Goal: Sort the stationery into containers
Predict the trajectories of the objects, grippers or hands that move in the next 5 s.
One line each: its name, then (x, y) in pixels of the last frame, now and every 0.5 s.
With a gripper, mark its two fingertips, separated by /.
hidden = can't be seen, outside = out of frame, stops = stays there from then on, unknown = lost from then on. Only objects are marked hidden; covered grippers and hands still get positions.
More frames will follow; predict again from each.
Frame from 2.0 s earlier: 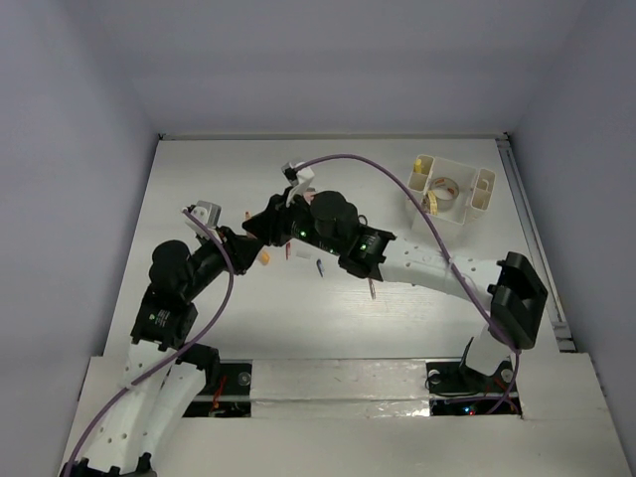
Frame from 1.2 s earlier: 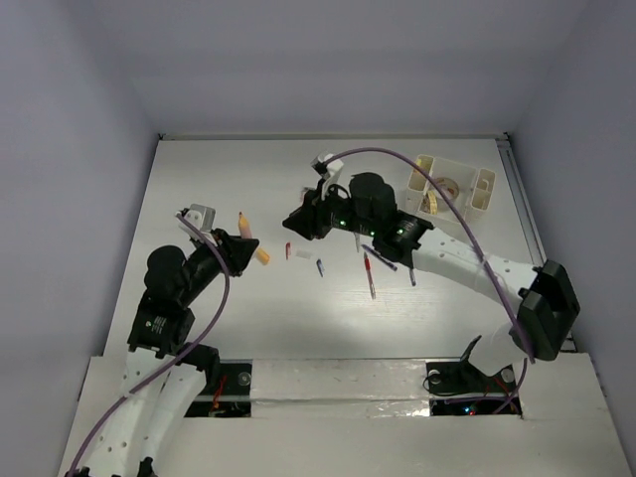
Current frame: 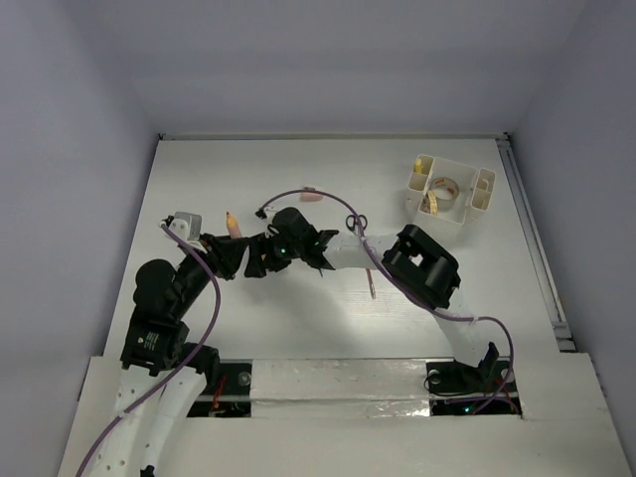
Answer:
pink-orange highlighter body: (236, 233) (236, 233) (237, 233) (237, 233) (236, 233) (235, 233) (242, 233) (258, 239) (271, 246) (276, 243) (279, 239)
orange highlighter cap: (262, 256) (258, 251) (254, 245) (252, 240) (249, 237) (255, 236) (270, 228) (279, 201) (274, 191) (272, 193) (269, 194)
robot's left gripper: (242, 235)/(246, 236) (243, 236)/(247, 237) (243, 236)/(247, 237) (243, 236)/(247, 237) (243, 236)/(247, 237) (242, 236)/(246, 237) (244, 236)/(247, 237) (269, 239)/(272, 241) (283, 249)/(284, 251) (287, 244)/(288, 246) (291, 241)/(291, 243)
robot's right gripper: (245, 274)/(260, 267) (245, 265)/(266, 256) (240, 254)/(262, 244) (238, 246)/(261, 236) (244, 236)/(258, 230) (253, 228)/(258, 226) (269, 238)/(273, 237) (267, 179)/(270, 178) (264, 172)/(264, 171) (267, 172)/(265, 171) (261, 176)/(260, 175)

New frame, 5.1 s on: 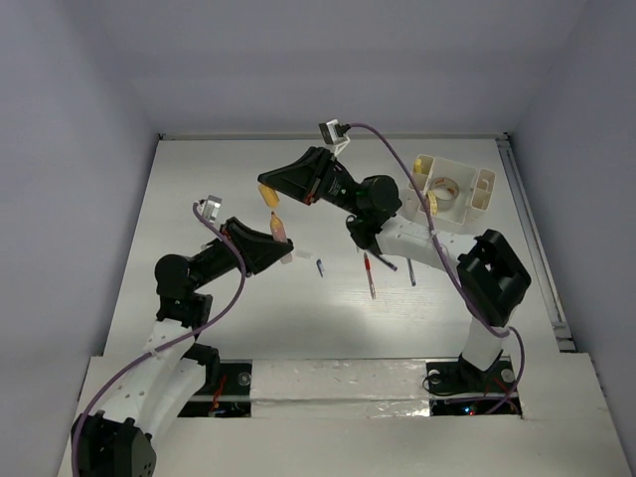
orange highlighter cap: (268, 195) (264, 198) (264, 200) (265, 201) (270, 205) (274, 203) (269, 204) (265, 204) (269, 209) (272, 211) (278, 214)
robot's right gripper: (260, 176)/(259, 176) (256, 179)/(255, 179) (256, 181)/(254, 180) (257, 183)/(255, 183) (261, 188)/(260, 187) (270, 189)/(268, 188) (274, 204)/(274, 197) (273, 215)/(281, 198) (270, 214)/(276, 192) (261, 207)/(265, 195) (268, 215)/(269, 211)

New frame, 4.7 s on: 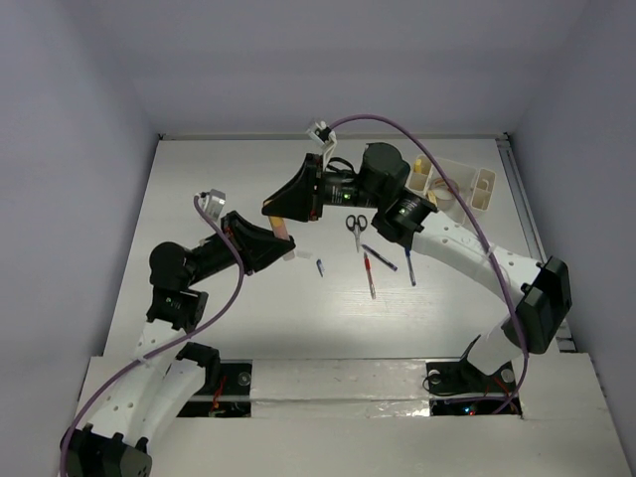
pink-orange highlighter body: (281, 236) (285, 241) (287, 241) (287, 236) (307, 212) (367, 168) (424, 144) (430, 153) (426, 163) stops
orange highlighter cap: (273, 212) (281, 215) (285, 214) (286, 210) (315, 191) (377, 155) hidden hidden hidden (425, 156) (423, 155)
robot's left gripper: (293, 238)/(294, 241) (296, 245)/(297, 248) (295, 239)/(295, 242) (297, 237)/(298, 240) (285, 225)/(290, 232) (265, 232)/(285, 254) (261, 237)/(286, 257) stops
robot's right gripper: (262, 205)/(263, 203) (273, 218)/(272, 214) (280, 210)/(279, 205) (274, 211)/(275, 206) (300, 196)/(300, 194) (377, 140)/(380, 141) (438, 114)/(445, 116) (435, 132)/(441, 133) (420, 134)/(441, 136) (395, 155)/(395, 155) (358, 216)/(368, 215)

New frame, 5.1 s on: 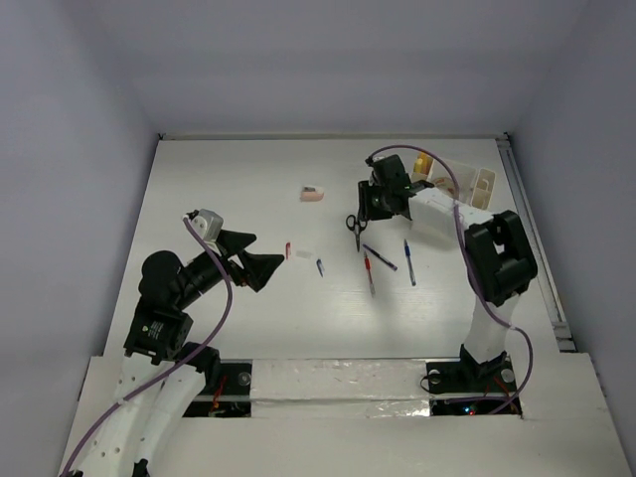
black-handled scissors: (357, 230) (357, 230) (357, 228) (357, 226) (361, 208) (448, 120) hidden hidden hidden hidden (489, 174)
robot's left gripper: (257, 235)/(283, 254) (257, 235)/(283, 255) (259, 237)/(285, 257) (259, 237)/(285, 257) (259, 237)/(285, 257) (259, 243)/(285, 269) (258, 253)/(282, 285) (259, 253)/(282, 285) (260, 253)/(284, 283) (260, 252)/(284, 282) (262, 249)/(287, 276)
robot's right gripper: (358, 218)/(367, 217) (363, 214)/(367, 213) (362, 213)/(367, 212) (361, 215)/(364, 214) (357, 207)/(357, 207) (468, 116)/(468, 116) (537, 143)/(537, 143) (526, 149)/(526, 149) (509, 158)/(509, 158) (500, 156)/(509, 158) (452, 151)/(452, 151)

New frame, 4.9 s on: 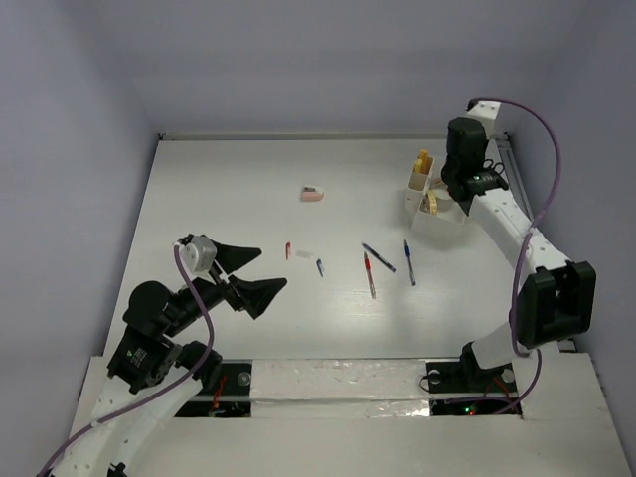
small pink stapler: (312, 194) (312, 194) (312, 194) (312, 194) (312, 194) (312, 193) (309, 186) (325, 161) (396, 135) (415, 154) (416, 163)
robot's left gripper: (261, 250)/(286, 278) (264, 245)/(290, 268) (261, 241)/(289, 256) (252, 238)/(283, 247) stops
robot's right gripper: (471, 149)/(471, 149) (394, 227)/(409, 226) (366, 253)/(380, 250) (317, 214)/(338, 202) (313, 207)/(326, 184) (304, 205)/(314, 185) (305, 194)/(309, 186) (309, 170)/(316, 163) (400, 132)/(412, 130) (415, 140)/(426, 140) (415, 160)/(425, 161)

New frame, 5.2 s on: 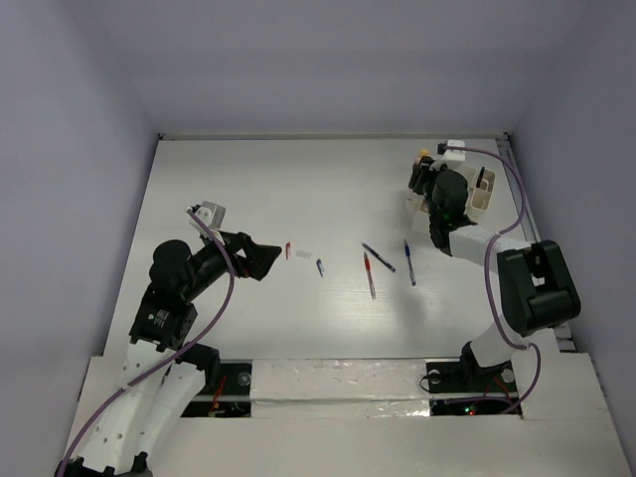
small pink stapler: (417, 167) (418, 181) (420, 184) stops
blue pen: (409, 262) (409, 262) (409, 262) (409, 262) (409, 262) (409, 262) (405, 261) (382, 260) (331, 255) (285, 243) (274, 232)
robot's left gripper: (251, 236)/(280, 246) (251, 236)/(280, 246) (250, 236)/(279, 246) (250, 235)/(279, 246) (252, 236)/(281, 249) (256, 241)/(284, 258) (256, 245)/(284, 265) (260, 245)/(288, 262) (273, 250)/(295, 259) (279, 253)/(291, 257) (281, 253)/(283, 253)
robot's right gripper: (417, 163)/(427, 164) (417, 172)/(427, 173) (413, 158)/(442, 162) (418, 218)/(425, 219) (405, 258)/(424, 263) (408, 253)/(416, 256) (406, 256)/(409, 256) (412, 262)/(412, 262) (317, 250)/(318, 250) (282, 231)/(282, 231) (272, 226)/(272, 226)

